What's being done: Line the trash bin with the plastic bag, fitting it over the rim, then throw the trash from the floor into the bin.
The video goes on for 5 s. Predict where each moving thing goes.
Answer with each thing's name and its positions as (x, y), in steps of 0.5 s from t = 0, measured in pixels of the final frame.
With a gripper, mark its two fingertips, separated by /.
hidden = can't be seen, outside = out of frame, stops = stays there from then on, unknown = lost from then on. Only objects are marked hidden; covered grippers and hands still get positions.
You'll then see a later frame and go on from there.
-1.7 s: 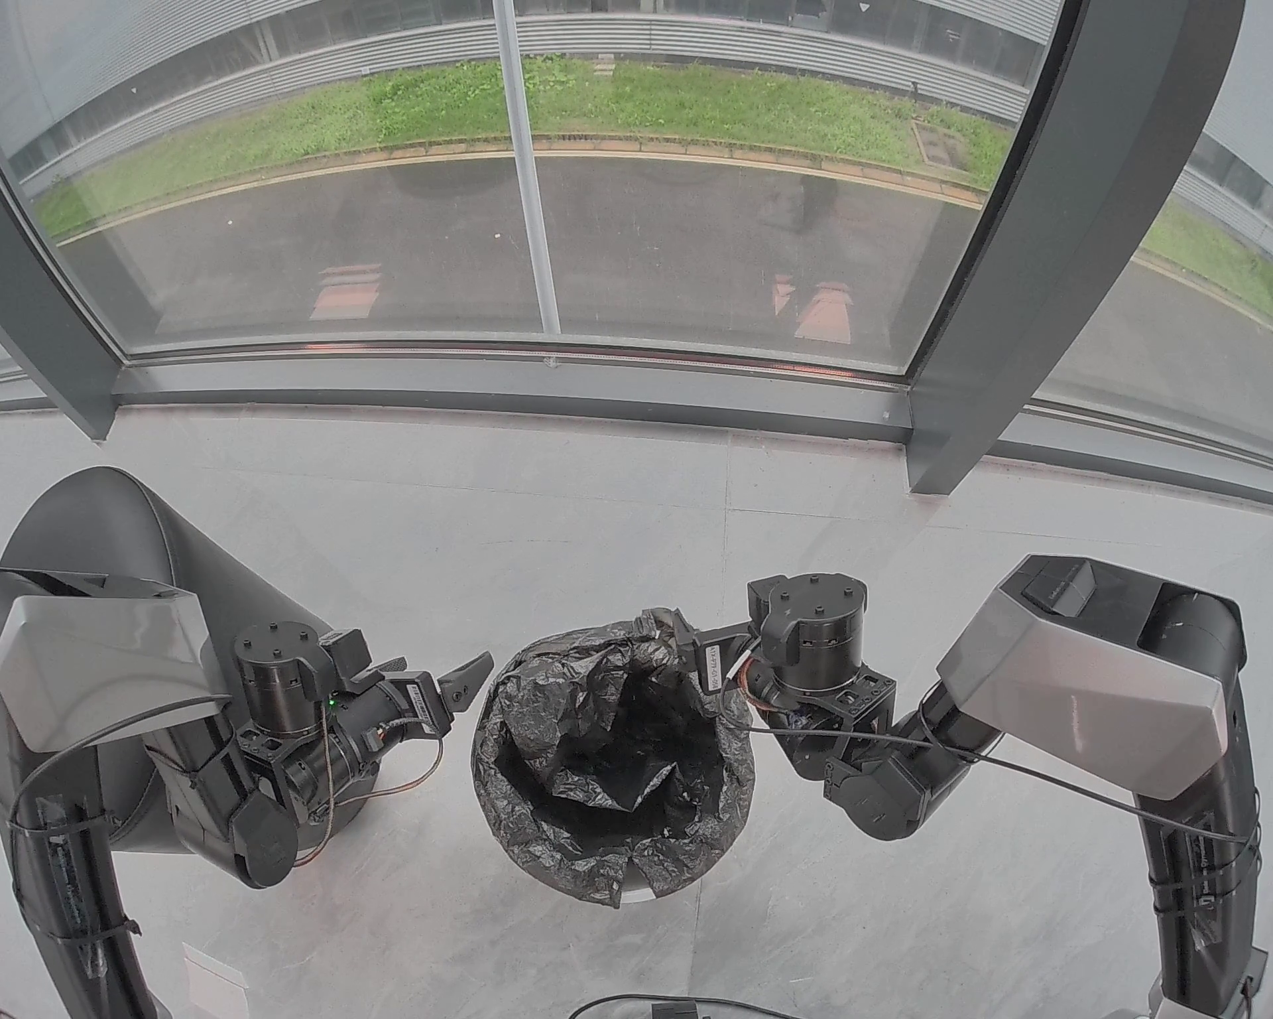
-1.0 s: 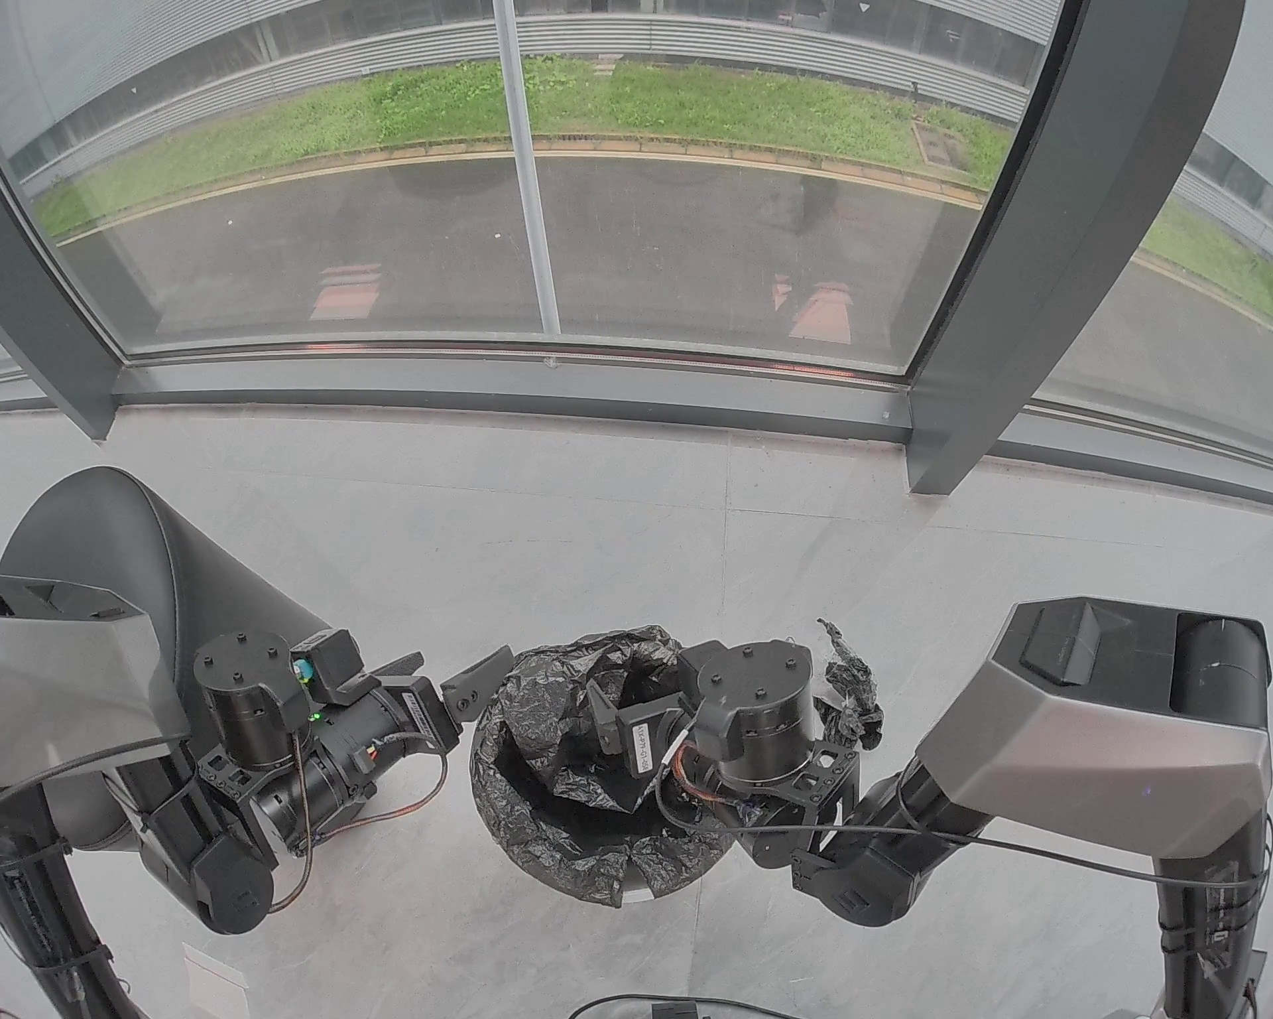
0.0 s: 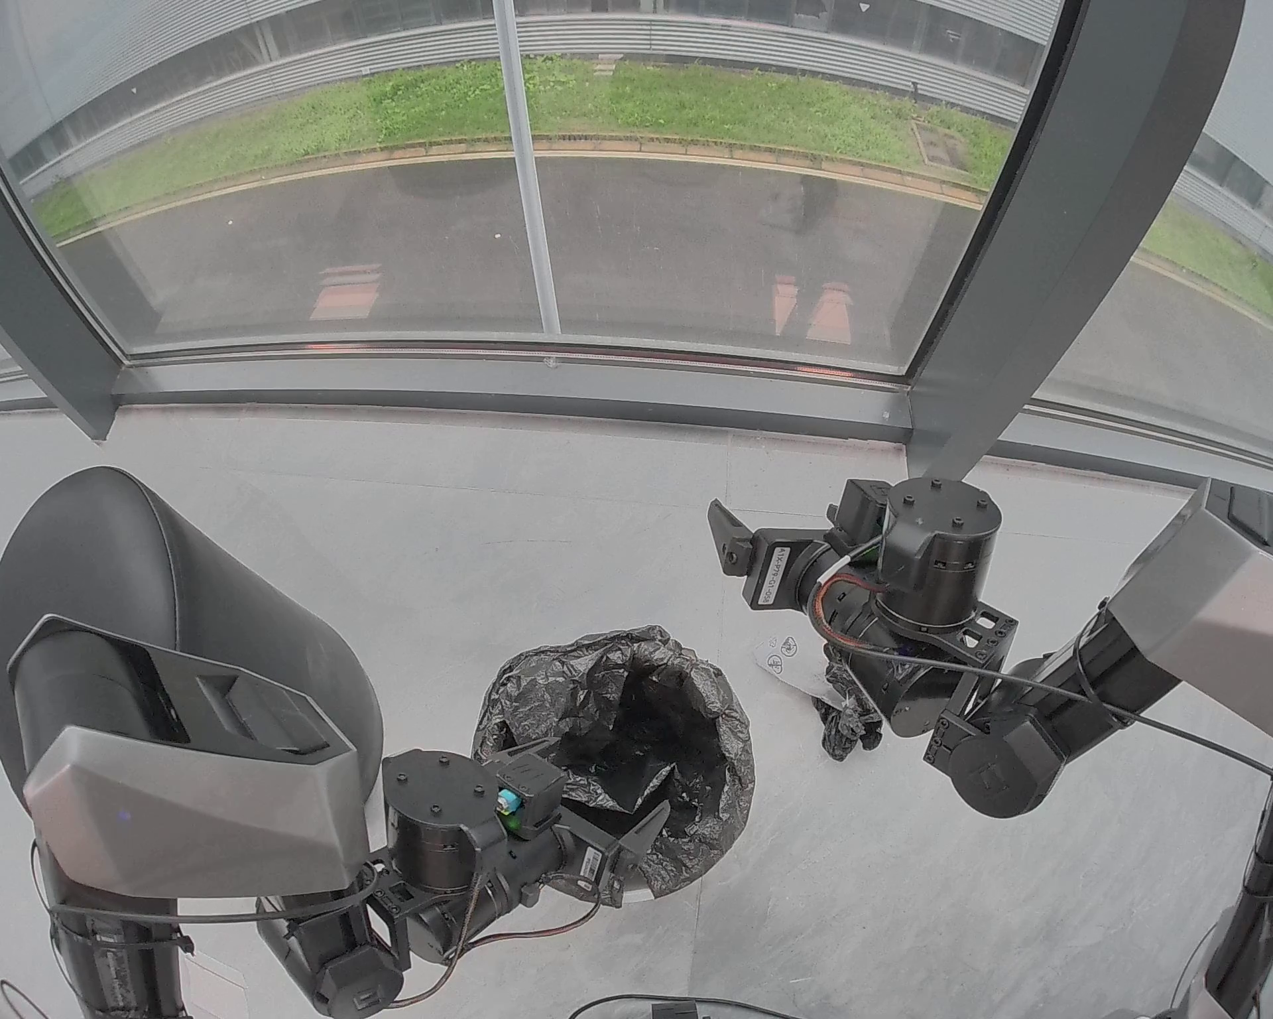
robot's left gripper: (562, 751)/(663, 811) (551, 721)/(645, 762) (541, 725)/(631, 761) (573, 728)/(667, 767) (559, 694)/(667, 737) (364, 620)/(472, 633) (224, 604)/(315, 595) (203, 603)/(279, 582) (223, 641)/(302, 621) (145, 779)/(222, 775) (89, 838)/(165, 836)
robot's right gripper: (721, 509)/(830, 514) (729, 503)/(836, 508) (727, 508)/(833, 513) (727, 512)/(833, 516) (726, 514)/(832, 518) (717, 560)/(821, 553) (726, 603)/(827, 584) (760, 600)/(854, 580) (764, 604)/(857, 584) (796, 631)/(882, 609) (800, 639)/(884, 617)

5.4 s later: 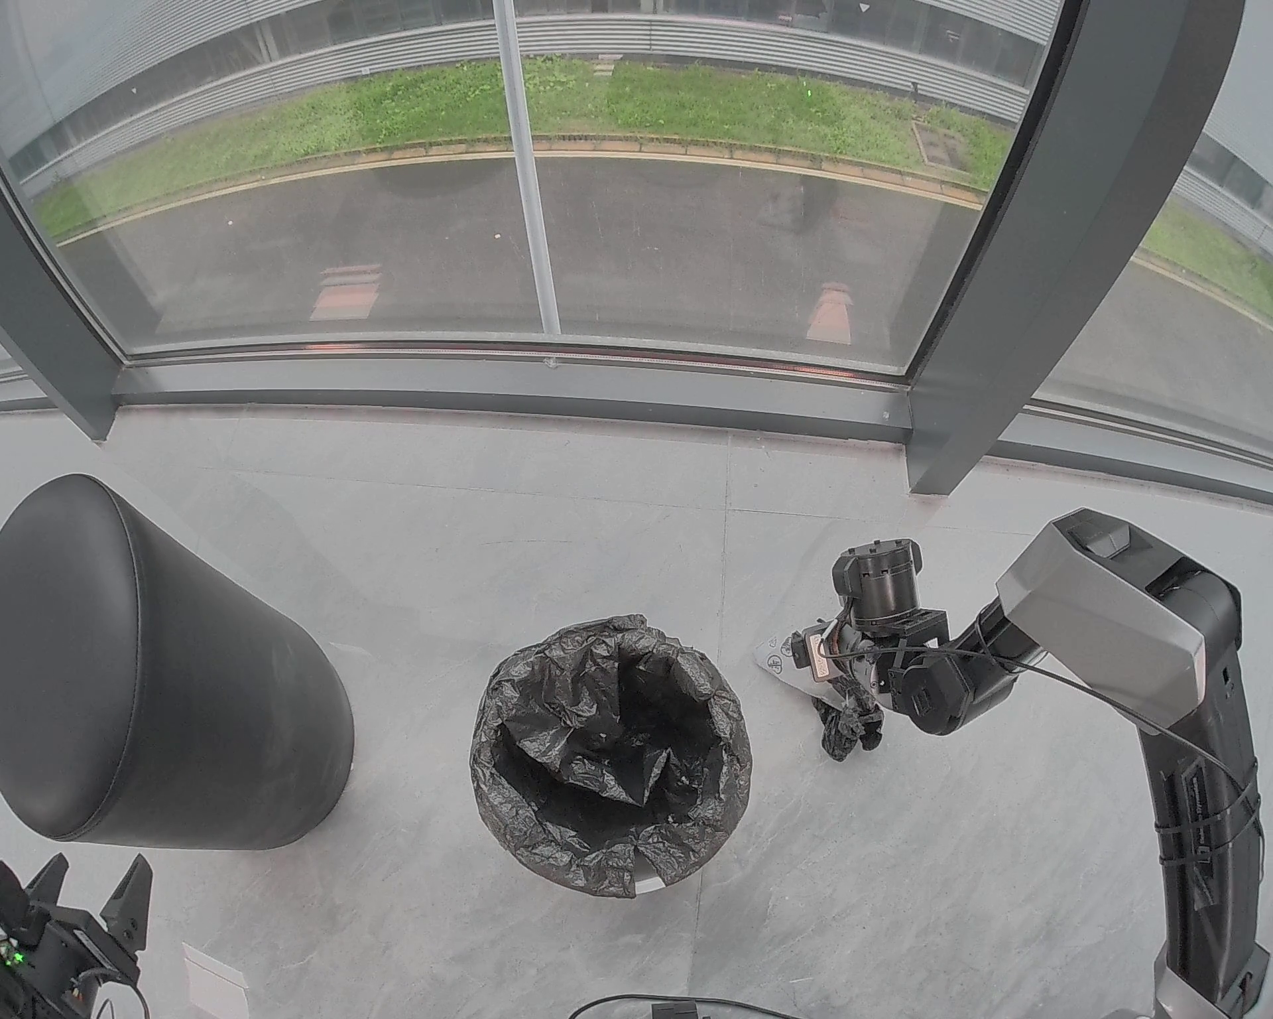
white printed plastic wrapper: (804, 665) (804, 665) (804, 665) (803, 665) (802, 665) (790, 607) (776, 535) (715, 539) (630, 599) (545, 659) (535, 690)
crumpled black plastic scrap: (849, 697) (849, 697) (849, 697) (848, 698) (846, 700) (835, 653) (821, 593) hidden hidden hidden hidden
robot's left gripper: (71, 863)/(148, 865) (52, 870)/(132, 879) (41, 865)/(117, 877) (38, 865)/(111, 875) (38, 865)/(111, 875) (39, 865)/(110, 875) (44, 862)/(117, 877) (39, 830)/(111, 867) (47, 852)/(126, 883) (27, 848)/(110, 876) (50, 856)/(127, 893)
robot's right gripper: (801, 637)/(882, 612) (802, 654)/(876, 620) (796, 667)/(864, 627) (787, 679)/(853, 637) (815, 661)/(822, 657) (814, 628)/(818, 627) (800, 532)/(804, 530) (769, 477)/(774, 475) (629, 599)/(636, 595) (574, 668)/(580, 664) (561, 702)/(566, 698)

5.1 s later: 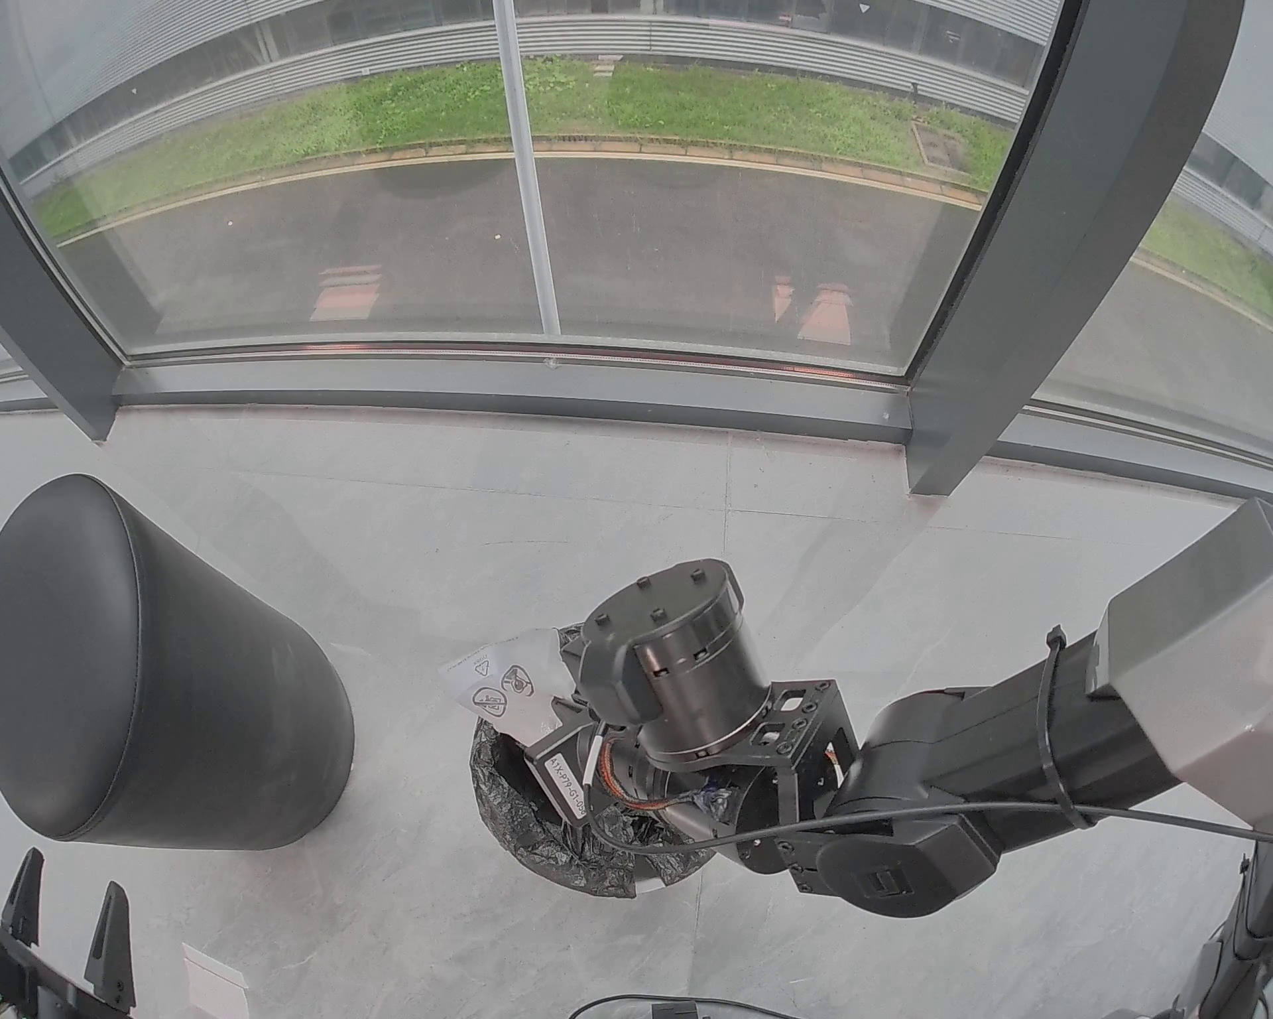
white printed plastic wrapper: (533, 697) (539, 712) (557, 709) (564, 704) (593, 714) hidden hidden hidden hidden hidden (639, 740)
robot's left gripper: (45, 855)/(121, 888) (88, 869)/(165, 934) (62, 859)/(139, 904) (58, 857)/(137, 903) (60, 859)/(132, 899) (41, 855)/(128, 894) (38, 861)/(128, 896) (48, 867)/(128, 895) (50, 867)/(128, 895) (58, 869)/(135, 900) (47, 858)/(140, 904)
robot's right gripper: (561, 706)/(566, 703) (568, 719)/(574, 716) (589, 711)/(594, 708) (604, 681)/(609, 678) (551, 727)/(644, 672) (538, 743)/(639, 680) (521, 739)/(622, 679) (531, 758)/(623, 707) (562, 755)/(648, 711) (561, 757)/(646, 714) (527, 725)/(628, 677)

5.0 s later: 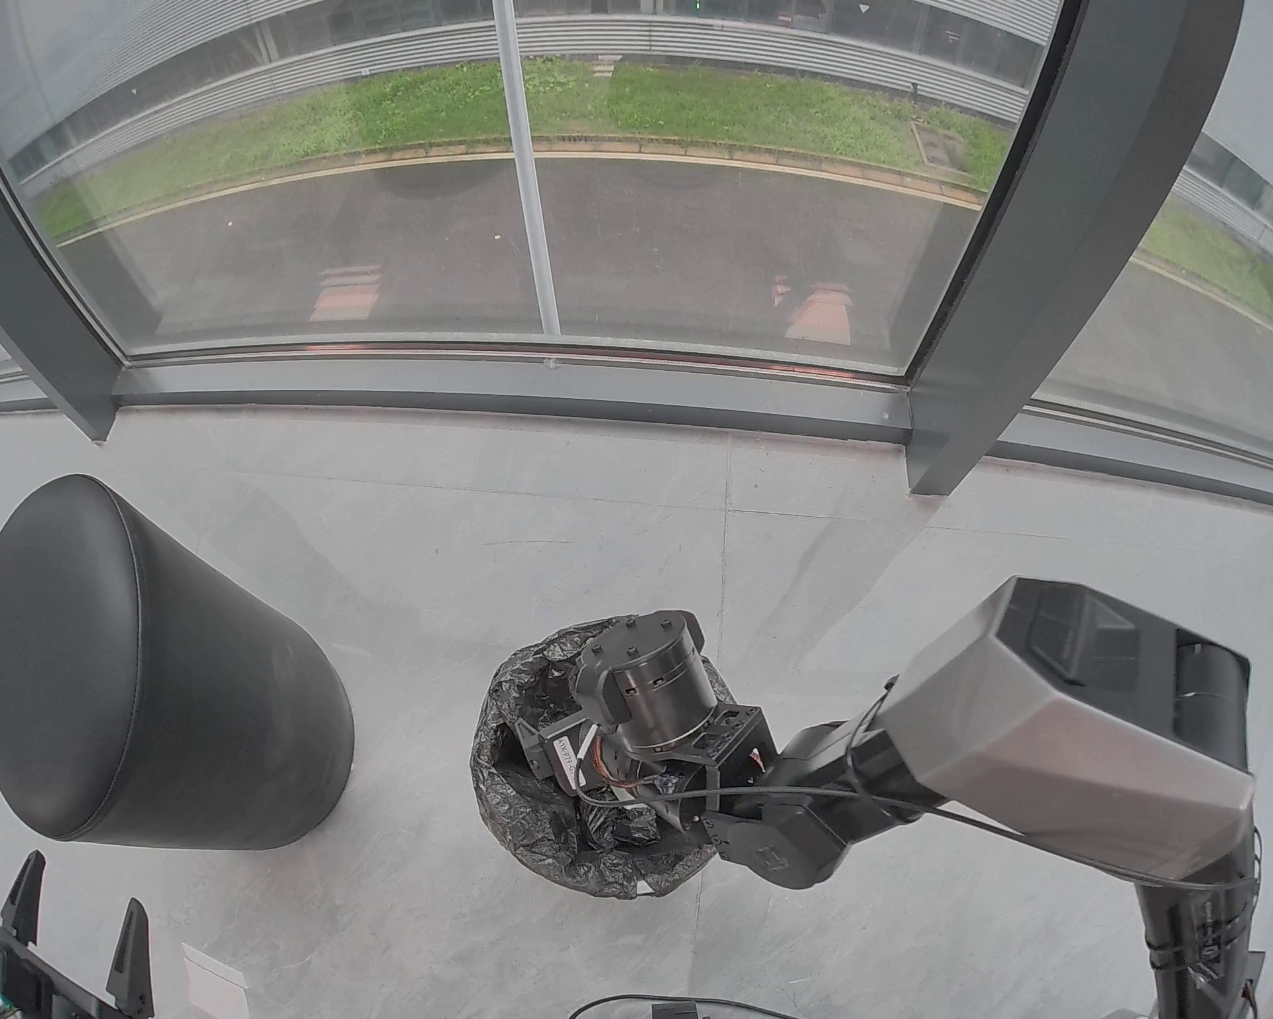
robot's left gripper: (47, 858)/(140, 904) (81, 870)/(171, 932) (62, 866)/(152, 914) stops
robot's right gripper: (527, 725)/(628, 677) (493, 658)/(622, 601) (525, 626)/(668, 567) (554, 593)/(702, 534) (691, 537)/(836, 494) (994, 529)/(1097, 519) (1193, 593)/(1272, 581) outside outside (1253, 804)/outside (1206, 850)/outside

